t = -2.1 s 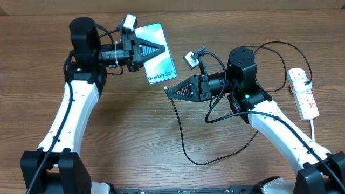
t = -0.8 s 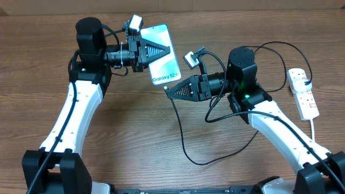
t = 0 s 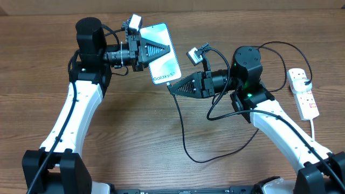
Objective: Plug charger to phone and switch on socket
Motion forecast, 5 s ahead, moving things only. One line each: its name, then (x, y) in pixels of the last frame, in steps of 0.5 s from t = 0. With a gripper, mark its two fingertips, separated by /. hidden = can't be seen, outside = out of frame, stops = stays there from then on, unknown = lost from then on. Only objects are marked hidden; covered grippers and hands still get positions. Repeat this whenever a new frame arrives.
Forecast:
Galaxy smartphone: (160, 53) (160, 53) (160, 54) (160, 54) (160, 54) (160, 54) (157, 52) (156, 51) (155, 50) (157, 52) (154, 51)
black charger cable plug: (170, 87) (170, 87) (170, 87) (170, 86) (171, 86) (171, 85) (170, 82) (167, 82) (162, 82) (167, 82) (169, 82)
robot's left gripper: (168, 50)/(168, 50) (168, 50)/(168, 50) (168, 50)/(168, 50) (168, 50)/(168, 50) (168, 50)/(168, 50) (167, 50)/(167, 50) (165, 48)/(165, 48) (164, 47)/(164, 47) (163, 47)/(164, 47) (165, 48)/(165, 48) (158, 46)/(158, 46)
robot's right gripper: (171, 90)/(171, 90) (171, 90)/(171, 90) (171, 89)/(171, 89) (171, 89)/(171, 89) (175, 86)/(175, 86) (174, 86)/(174, 86) (172, 83)/(172, 83) (169, 83)/(169, 83) (164, 84)/(164, 84) (168, 81)/(168, 81) (171, 84)/(171, 84)

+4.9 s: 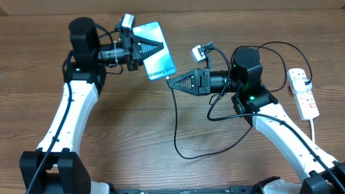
Galaxy smartphone: (154, 51) (153, 51) (154, 52) (155, 52) (157, 53) (158, 53) (159, 53) (159, 53) (158, 51) (158, 52) (169, 64)
black charger cable plug: (169, 82) (170, 82) (170, 83) (170, 84) (170, 85) (170, 86) (169, 86) (169, 84) (169, 81) (167, 84) (171, 98)
robot's left gripper: (160, 47)/(160, 47) (159, 47)/(159, 47) (162, 48)/(162, 48) (162, 48)/(162, 48) (165, 50)/(165, 50) (166, 50)/(166, 50) (167, 50)/(167, 50) (167, 50)/(167, 50) (166, 48)/(166, 48) (167, 50)/(167, 50) (177, 62)/(177, 62)
robot's right gripper: (171, 84)/(171, 84) (171, 85)/(171, 85) (171, 85)/(171, 85) (171, 87)/(171, 87) (171, 88)/(171, 88) (171, 88)/(171, 88) (171, 88)/(171, 88) (171, 86)/(171, 86) (171, 82)/(171, 82) (169, 84)/(169, 84) (170, 73)/(173, 76)

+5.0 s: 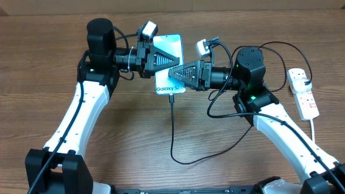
robot's right gripper: (170, 73)/(173, 76) (185, 83)/(183, 82) (190, 97)/(183, 92) (189, 101)/(184, 95) (184, 101)/(182, 96) (171, 110)/(171, 107) (171, 107)/(171, 106) (169, 105)/(169, 105) (169, 105)/(169, 105) stops

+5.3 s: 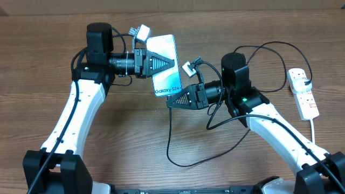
Galaxy smartphone: (164, 66) (167, 69) (170, 72) (172, 73) (172, 73) (176, 77) (182, 82) (177, 90) stops
black charger cable plug: (169, 99) (171, 102) (174, 106) (175, 107) (174, 106) (176, 108) (180, 110) (175, 115) stops
robot's left gripper: (173, 65)/(173, 65) (181, 73)/(181, 73) (180, 72)/(180, 72) (180, 72)/(180, 72) (179, 73)/(182, 70) (168, 67)/(177, 61) (121, 80)/(143, 68) (104, 82)/(127, 71) stops
robot's right gripper: (168, 102)/(168, 102) (172, 89)/(174, 87) (171, 87)/(174, 86) (172, 84)/(173, 83) (172, 83)/(172, 83) (177, 88)/(177, 88) (186, 89)/(186, 89) (176, 98)/(176, 98) (174, 99)/(175, 99) (173, 99)/(178, 99) (169, 97)/(179, 98)

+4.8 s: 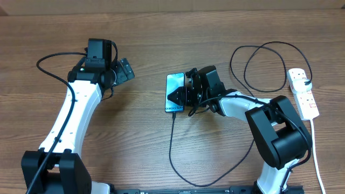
robot's right gripper: (170, 97)/(179, 98) (166, 95)/(180, 96) (166, 93)/(182, 95) (168, 89)/(185, 92) (169, 87)/(187, 90) (180, 90)/(200, 94) (217, 82)/(243, 89) (269, 77)/(292, 94) (312, 75)/(331, 98) (319, 80)/(336, 103) (321, 81)/(342, 102)

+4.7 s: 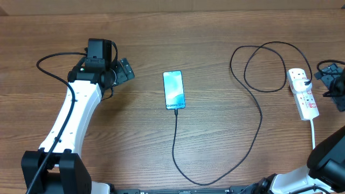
robot's right gripper: (322, 79)/(340, 102) (319, 83)/(340, 103) (321, 90)/(342, 110) (314, 94)/(334, 113) (314, 92)/(334, 110) (312, 92)/(331, 111) (311, 92)/(329, 111) (310, 93)/(328, 112) (309, 93)/(327, 112) (308, 94)/(326, 113) (306, 95)/(324, 114)

